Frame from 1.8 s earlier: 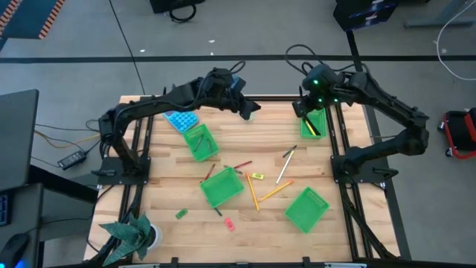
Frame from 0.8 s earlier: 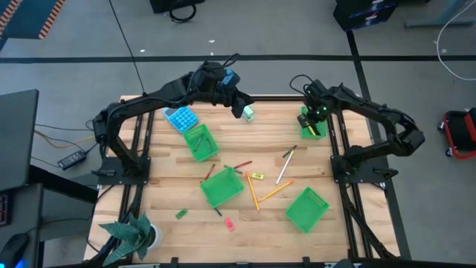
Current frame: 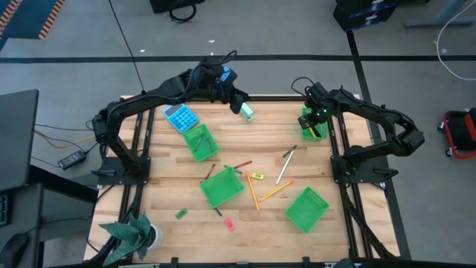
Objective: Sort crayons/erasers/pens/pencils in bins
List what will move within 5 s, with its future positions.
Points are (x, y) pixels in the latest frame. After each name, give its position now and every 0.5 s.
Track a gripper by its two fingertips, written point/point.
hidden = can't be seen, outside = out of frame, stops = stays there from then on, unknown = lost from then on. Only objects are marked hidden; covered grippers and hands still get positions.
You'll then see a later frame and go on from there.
robot's left gripper: (248, 96)/(251, 99) (251, 105)/(253, 108) (246, 111)/(247, 113) (248, 116)/(249, 119) (228, 115)/(230, 118) (221, 124)/(223, 127) (221, 124)/(223, 127) (221, 123)/(223, 126) (214, 128)/(217, 131) (232, 118)/(234, 121) (243, 124)/(245, 126)
robot's right gripper: (310, 122)/(314, 121) (310, 124)/(314, 122) (304, 124)/(308, 123) (287, 128)/(289, 126) (278, 136)/(280, 133) (267, 148)/(269, 145) (274, 155)/(274, 151) (263, 154)/(262, 145) (259, 150)/(260, 141) (275, 136)/(278, 129) (282, 133)/(286, 126)

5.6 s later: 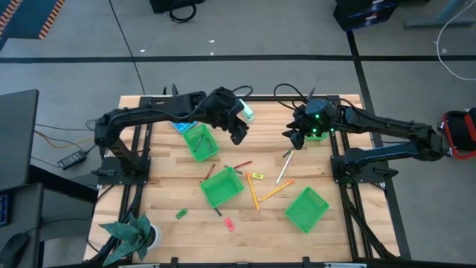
robot's left gripper: (247, 126)/(249, 129) (254, 138)/(255, 141) (247, 152)/(249, 156) (246, 162)/(247, 166) (245, 162)/(247, 166) (244, 163)/(245, 166) (243, 163)/(245, 166) (243, 164)/(243, 165) (243, 161)/(243, 162) (242, 161)/(243, 161) (241, 157)/(241, 158)
robot's right gripper: (282, 134)/(286, 127) (283, 134)/(287, 128) (288, 141)/(292, 135) stops

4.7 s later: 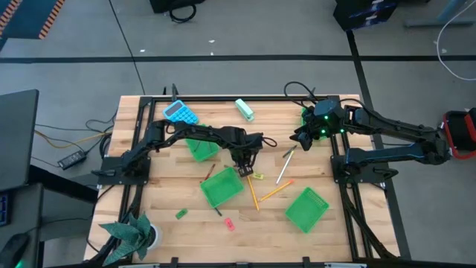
red crayon: (242, 164) (238, 156) (232, 144) (221, 134) (210, 134) (201, 140) hidden (199, 147) hidden (199, 145) (199, 145)
robot's left gripper: (242, 161)/(243, 161) (239, 155)/(239, 155) (235, 143)/(235, 144) (220, 129)/(220, 130) (205, 130)/(206, 131) (201, 141)/(201, 141) (199, 143)/(199, 143) (210, 148)/(210, 149) (195, 173)/(195, 174) (190, 182)/(191, 183) (185, 188)/(185, 190)
robot's right gripper: (290, 138)/(294, 132) (290, 138)/(294, 132) (290, 138)/(294, 133) (290, 138)/(294, 133) (290, 138)/(294, 132) (290, 136)/(295, 130) (290, 137)/(295, 131) (290, 137)/(295, 131) (290, 137)/(295, 131) (290, 142)/(294, 138) (289, 151)/(295, 150)

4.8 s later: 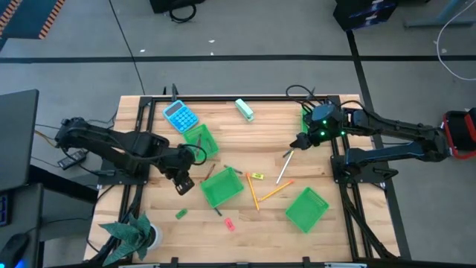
robot's left gripper: (188, 181)/(189, 182) (182, 187)/(185, 193) (184, 199)/(189, 207) (180, 205)/(187, 212) (178, 210)/(183, 217) (179, 212)/(184, 218) (180, 212)/(183, 215) (189, 207)/(191, 210) (202, 194)/(205, 197) (222, 176)/(224, 179) (222, 183)/(224, 186)
robot's right gripper: (290, 146)/(295, 144) (288, 160)/(294, 158) (288, 157)/(294, 153) (289, 161)/(294, 156) stops

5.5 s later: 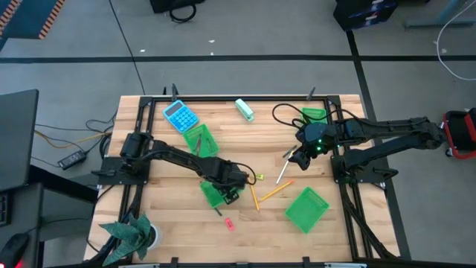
robot's left gripper: (223, 184)/(225, 188) (223, 183)/(227, 189) (227, 176)/(233, 184) (228, 159)/(233, 168) (220, 142)/(226, 152) (211, 128)/(216, 138) (197, 122)/(201, 132) (194, 130)/(198, 141) (201, 130)/(205, 141) stops
robot's right gripper: (289, 160)/(293, 155) (288, 160)/(293, 155) (288, 161)/(291, 154) (281, 169)/(284, 162) (269, 174)/(271, 167) (262, 178)/(265, 170) (242, 170)/(245, 161) (246, 177)/(249, 168) (260, 179)/(260, 169) (256, 180)/(255, 168) (259, 181)/(259, 170)

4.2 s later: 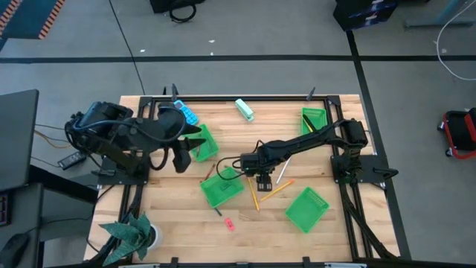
yellow eraser: hidden hidden hidden hidden hidden hidden hidden (248, 169) (228, 178) (223, 187) (224, 189)
robot's right gripper: (260, 180)/(260, 170) (255, 178)/(254, 167) (259, 182)/(260, 171) (259, 179)/(259, 173) (258, 178)/(258, 175) (258, 180)/(258, 176) (262, 177)/(262, 174) (251, 172)/(251, 169) (226, 182)/(226, 179) (226, 191)/(226, 188) (227, 191)/(226, 188)

